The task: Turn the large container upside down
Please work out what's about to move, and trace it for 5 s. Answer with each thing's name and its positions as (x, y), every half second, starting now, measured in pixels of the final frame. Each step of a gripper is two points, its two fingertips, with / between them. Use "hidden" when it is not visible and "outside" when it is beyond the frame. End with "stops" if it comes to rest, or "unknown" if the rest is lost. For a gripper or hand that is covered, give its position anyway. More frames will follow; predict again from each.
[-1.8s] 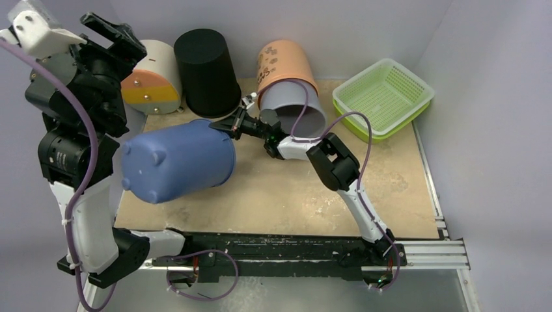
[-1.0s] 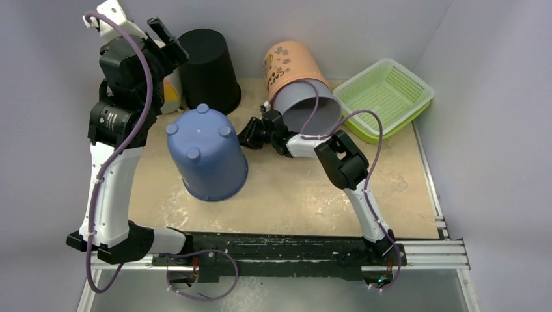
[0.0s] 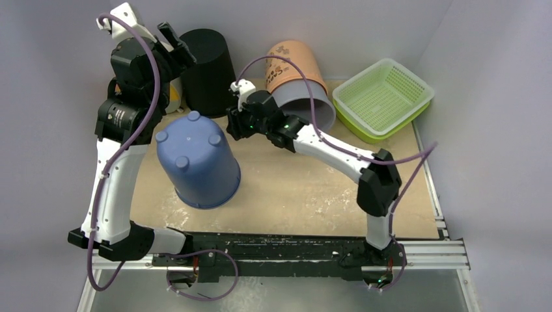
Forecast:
large blue bucket: (198, 159) (197, 159) (180, 156) (156, 151) (150, 149) stops
robot's left gripper: (156, 58)/(184, 44) (165, 60)/(194, 48) (177, 64)/(205, 53) (171, 68)/(199, 58) (175, 70)/(202, 60) (196, 86)/(221, 77) (194, 90)/(219, 83) (197, 97)/(221, 89) (197, 101)/(221, 93) (196, 104)/(221, 96) (196, 105)/(221, 98)
robot's right gripper: (229, 129)/(240, 123) (252, 174)/(270, 157) (215, 180)/(230, 164) (173, 165)/(186, 151) (209, 139)/(231, 127) (260, 125)/(284, 130) (273, 115)/(292, 122) (267, 117)/(286, 122) (256, 114)/(274, 121) (260, 109)/(266, 112) (275, 109)/(276, 109)

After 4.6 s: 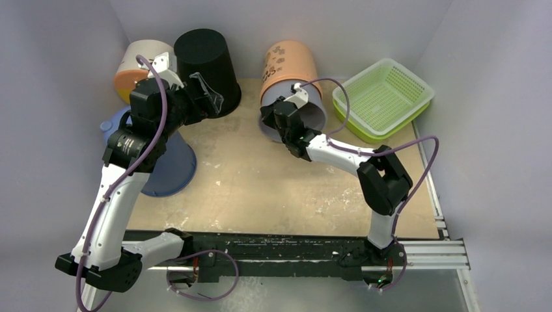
gray bin: (292, 107) (307, 115) (294, 141) (263, 148) (247, 152) (244, 147) (243, 140) (246, 141) (260, 147) (270, 151) (261, 143)
orange printed bin: (290, 77) (296, 80) (286, 85) (282, 88) (286, 89) (301, 87) stops
robot's right gripper: (264, 108)/(264, 109) (281, 111)/(281, 111) (289, 139)/(289, 139) (264, 150)/(264, 150) (263, 162)/(273, 163) (252, 157)/(255, 158) (261, 159)/(262, 160) (264, 166)/(264, 166) (289, 191)/(291, 195) (292, 190)/(294, 196) (285, 134)/(290, 142)

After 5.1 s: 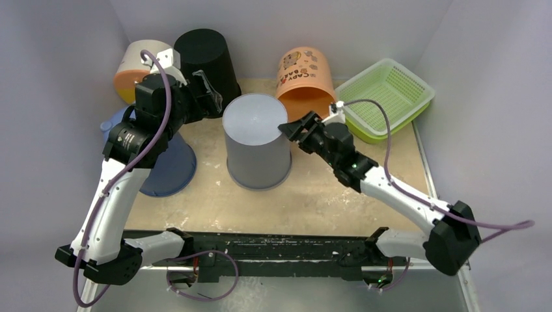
gray bin: (257, 140) (239, 132) (224, 126) (226, 130) stops
orange printed bin: (305, 88) (305, 88) (305, 88) (305, 88) (305, 88) (304, 88) (305, 88) (303, 88) (299, 88) (288, 97) (296, 110)
robot's left gripper: (193, 103)/(220, 96) (189, 101)/(217, 94) (188, 100)/(216, 93) (192, 98)/(219, 92) (194, 100)/(221, 93) (193, 100)/(221, 93) (194, 103)/(221, 97) (194, 104)/(221, 98) (197, 104)/(224, 99) (197, 107)/(224, 102) (198, 112)/(225, 107)
robot's right gripper: (280, 128)/(291, 136) (255, 120)/(271, 126) (237, 110)/(254, 112) (270, 106)/(294, 112) (302, 84)/(318, 98) (292, 79)/(302, 93) (292, 82)/(293, 84) (307, 94)/(307, 95) (312, 99)/(312, 99) (291, 104)/(291, 104) (315, 142)/(315, 142)

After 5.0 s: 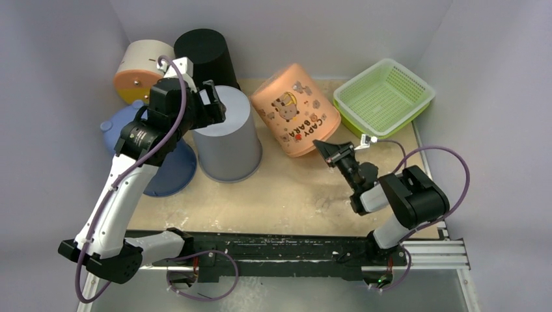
orange printed bin: (296, 110) (310, 117) (324, 126) (325, 124) (320, 119) (318, 118) (306, 95) (290, 79) (285, 75) stops
robot's left gripper: (198, 112)/(224, 107) (203, 114)/(229, 110) (203, 115)/(229, 111) (205, 116)/(231, 112) (205, 113)/(231, 110) (205, 110)/(232, 106) (203, 103)/(230, 98) (201, 99)/(229, 95) (201, 99)/(229, 96) stops
robot's right gripper: (315, 142)/(315, 142) (321, 161)/(321, 162) (322, 165)/(324, 173) (324, 156)/(326, 170) (318, 102)/(327, 107) (332, 121)/(354, 132) (306, 110)/(325, 119) (272, 87)/(286, 93) (276, 88)/(294, 92) (327, 91)/(354, 89) (346, 115)/(367, 111)

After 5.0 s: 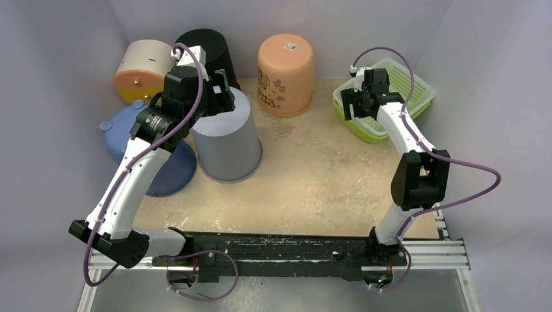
white perforated basket: (383, 97) (383, 97) (383, 95) (378, 90) (349, 105) (316, 136) (307, 163) (298, 189) (304, 205) stops
robot's left gripper: (206, 100)/(233, 96) (206, 103)/(233, 99) (206, 102)/(233, 97) (203, 96)/(230, 91) (194, 84)/(223, 78) (196, 84)/(225, 79) (197, 86)/(225, 80) (199, 91)/(227, 85) stops
robot's right gripper: (346, 116)/(366, 111) (348, 118)/(363, 114) (350, 112)/(352, 111) (361, 76)/(364, 76) (355, 78)/(358, 78) (338, 124)/(338, 126) (343, 153)/(344, 155) (346, 177)/(349, 185) (355, 167)/(361, 176) (356, 113)/(370, 117) (345, 125)/(358, 124)

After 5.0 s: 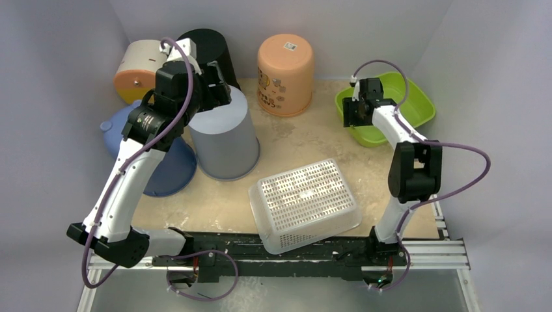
orange printed bin: (285, 75) (285, 75) (285, 75) (285, 75) (284, 75) (280, 75) (267, 74) stops
green plastic tub: (385, 109) (385, 109) (388, 105) (360, 95) (347, 84) (344, 80) (343, 99) (343, 104) (342, 110) stops
robot's left gripper: (201, 94)/(229, 88) (202, 97)/(229, 91) (202, 97)/(229, 91) (197, 98)/(225, 91) (196, 99)/(224, 94) (196, 100)/(224, 96) (198, 101)/(225, 97) (203, 103)/(230, 99) (205, 104)/(233, 100) (210, 104)/(237, 101) (213, 96)/(240, 95)
robot's right gripper: (345, 125)/(359, 124) (347, 128)/(357, 127) (346, 114)/(346, 114) (343, 65)/(343, 65) (343, 77)/(343, 78) (353, 81)/(353, 81) (362, 123)/(362, 123) (361, 146)/(361, 146) (369, 129)/(365, 145) (381, 75)/(392, 92) (325, 85)/(351, 82)

